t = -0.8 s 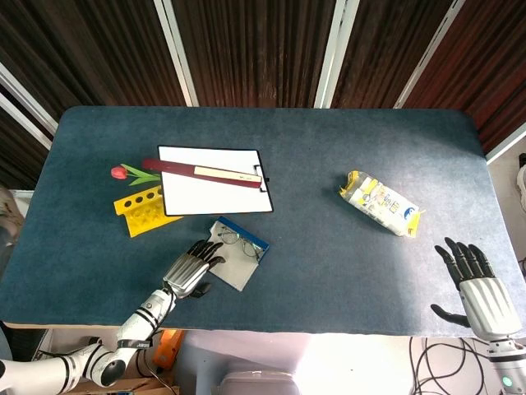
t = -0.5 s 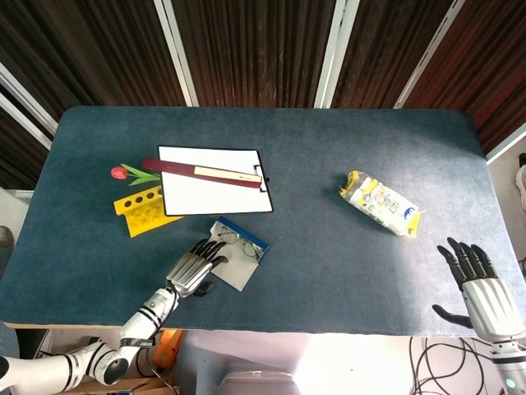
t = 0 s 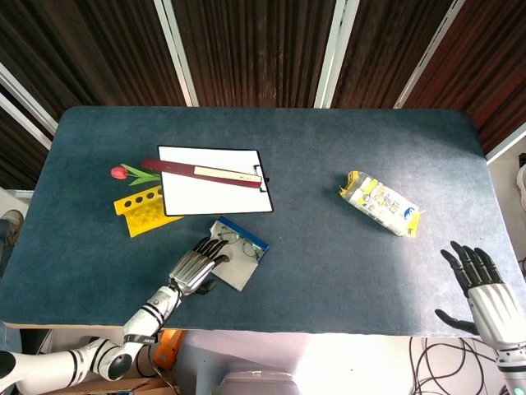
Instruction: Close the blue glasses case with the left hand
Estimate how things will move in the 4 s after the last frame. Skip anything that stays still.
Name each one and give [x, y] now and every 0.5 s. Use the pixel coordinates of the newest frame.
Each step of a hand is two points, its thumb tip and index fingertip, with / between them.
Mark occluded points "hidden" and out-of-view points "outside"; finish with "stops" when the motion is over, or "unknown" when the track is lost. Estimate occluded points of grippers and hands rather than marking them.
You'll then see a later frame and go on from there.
left robot hand: [215, 281]/[228, 261] [217, 277]/[228, 260] [220, 271]/[228, 261] [224, 263]/[228, 260] [227, 256]/[231, 251] [233, 248]/[237, 243] [244, 250]/[249, 218] [251, 254]/[258, 214] [137, 290]/[141, 247]

